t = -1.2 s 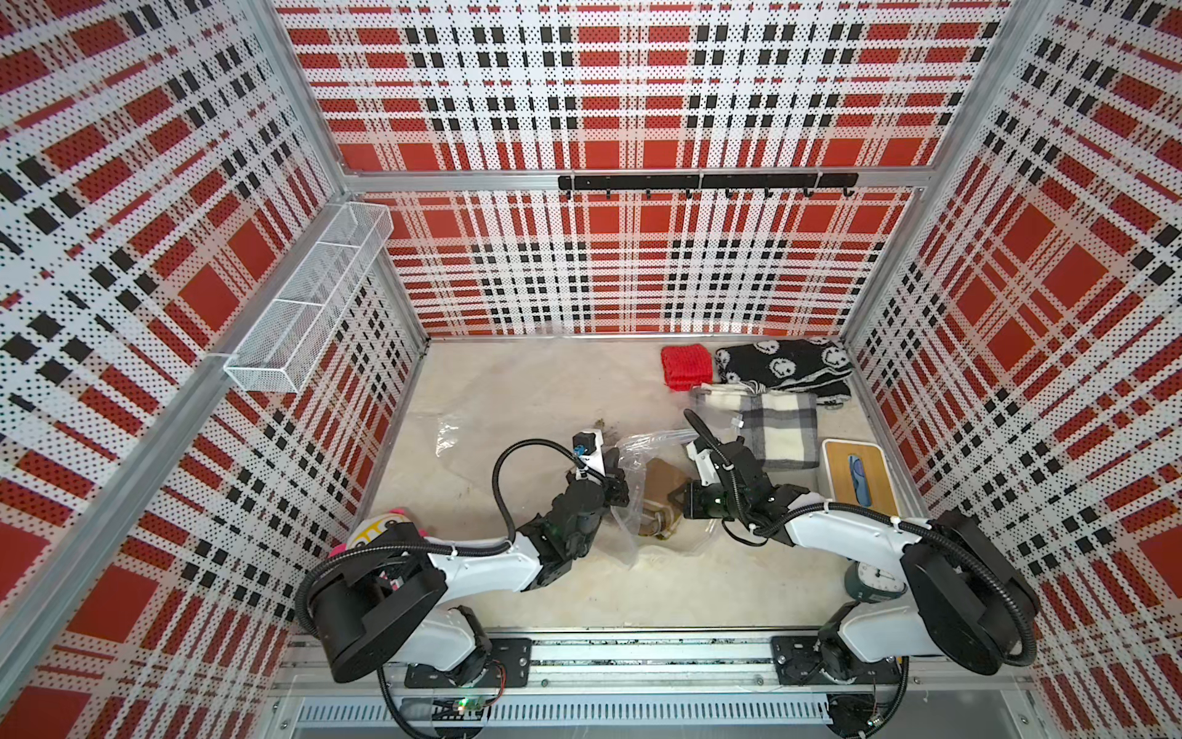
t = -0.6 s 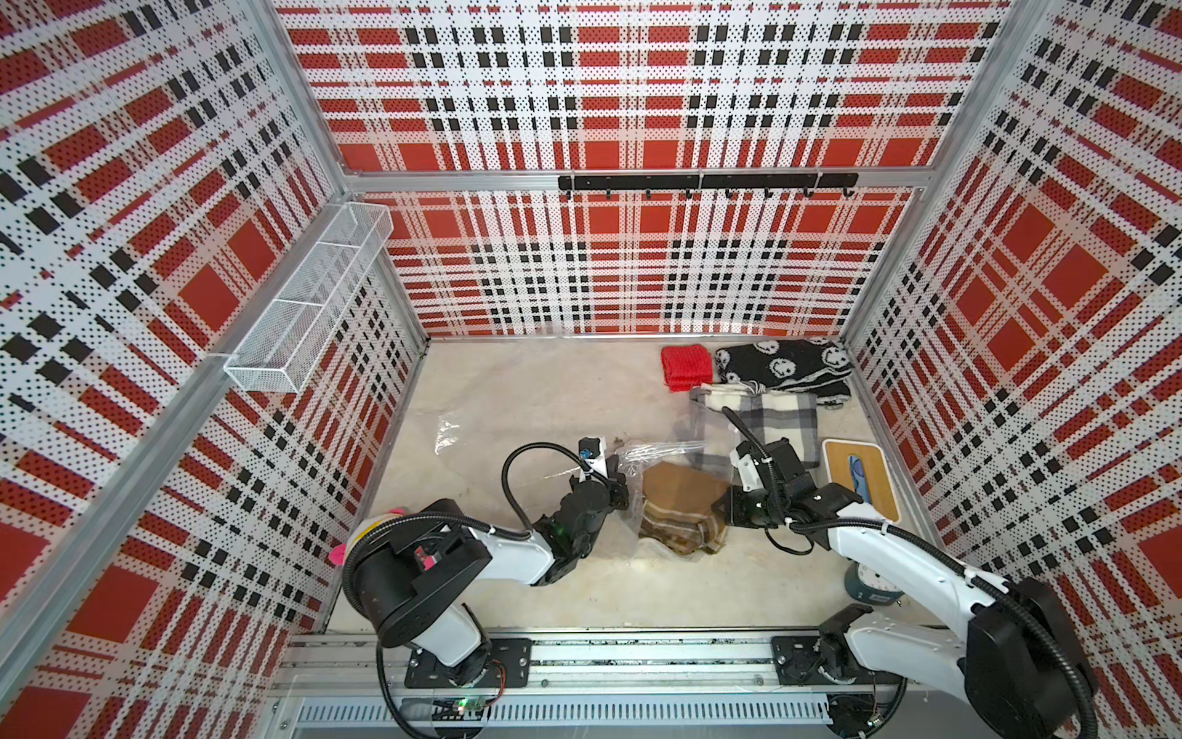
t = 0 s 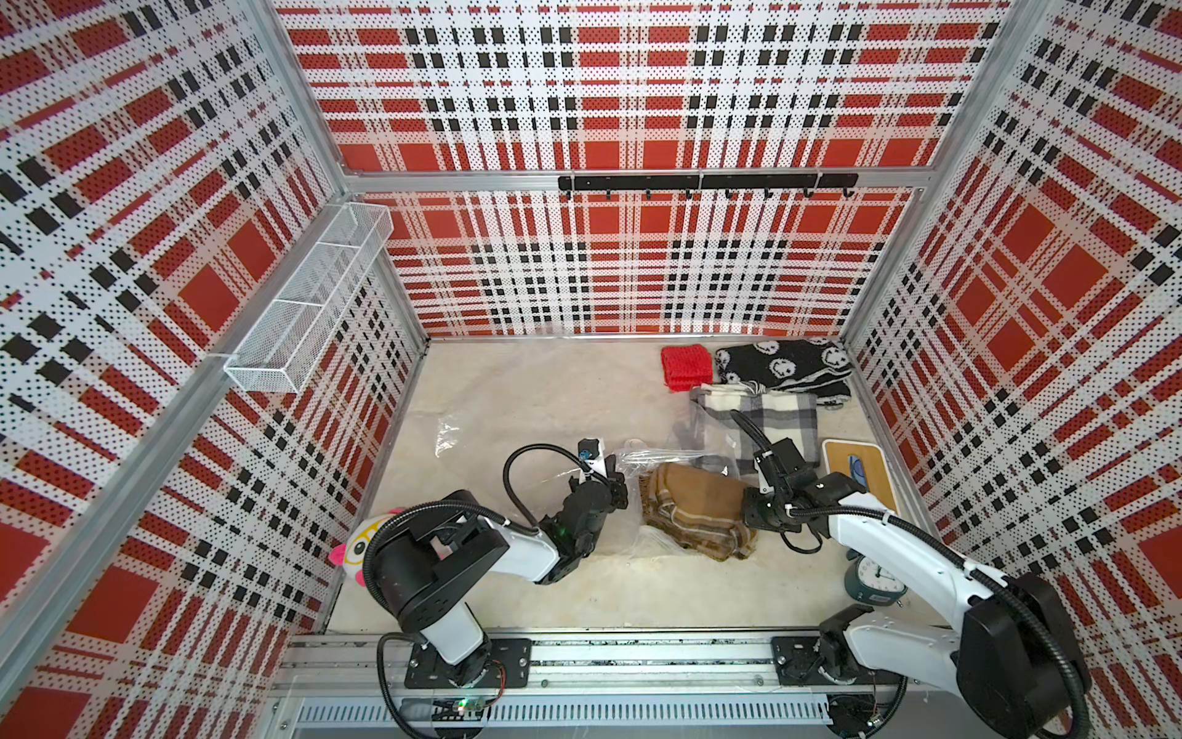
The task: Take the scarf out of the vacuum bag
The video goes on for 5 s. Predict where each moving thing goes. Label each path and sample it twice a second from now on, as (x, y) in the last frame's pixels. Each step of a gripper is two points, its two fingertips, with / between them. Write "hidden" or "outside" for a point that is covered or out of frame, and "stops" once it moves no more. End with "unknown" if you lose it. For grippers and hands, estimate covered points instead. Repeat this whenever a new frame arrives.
brown scarf: (698, 510) (713, 506) (724, 506) (720, 508) (718, 512) (720, 513) (725, 512) (739, 512) (765, 516) stops
clear plastic vacuum bag: (569, 447) (573, 449) (573, 449) (573, 449) (573, 449) (573, 449) (573, 449) (573, 449) (568, 445) (552, 435) (549, 426)
robot's left gripper: (612, 458)/(613, 458) (613, 457)/(613, 457) (617, 459)/(618, 459) (621, 461)/(622, 461) (624, 463)/(624, 463) (625, 462)/(626, 462) (625, 464)/(626, 464) (623, 462)/(624, 462) (616, 447)/(616, 448) (599, 417)/(600, 417) (610, 391)/(611, 391)
robot's right gripper: (745, 513)/(756, 515) (768, 509)/(778, 511) (791, 499)/(808, 503) (748, 486)/(772, 490) (713, 517)/(728, 519) (662, 500)/(705, 495) (659, 509)/(699, 504) (696, 506)/(711, 505) (733, 510)/(748, 511) (740, 510)/(756, 511) (718, 514)/(737, 515)

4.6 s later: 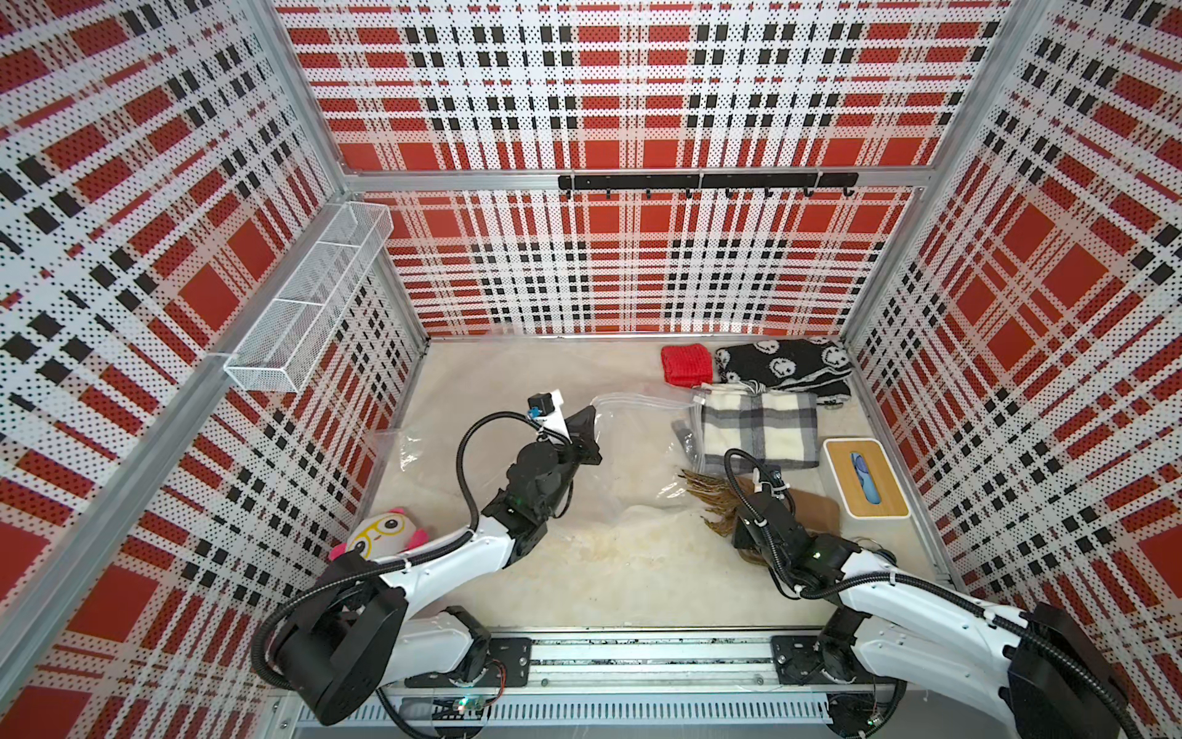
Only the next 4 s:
clear plastic vacuum bag: (549, 432) (549, 425) (562, 437) (563, 458) (561, 467) stops
robot's left gripper: (593, 410)/(594, 410) (620, 384)/(621, 384) (652, 404)/(652, 404) (670, 440)/(698, 448) (691, 489)/(712, 498) (691, 498)/(709, 506) (681, 472)/(707, 480) (527, 395)/(576, 388) (433, 449)/(477, 430)
robot's right gripper: (737, 511)/(752, 512) (710, 511)/(735, 512) (702, 501)/(738, 503) (716, 460)/(758, 465) (702, 422)/(732, 427) (698, 430)/(711, 433) (700, 414)/(723, 418) (784, 363)/(817, 381) (791, 426)/(834, 435)

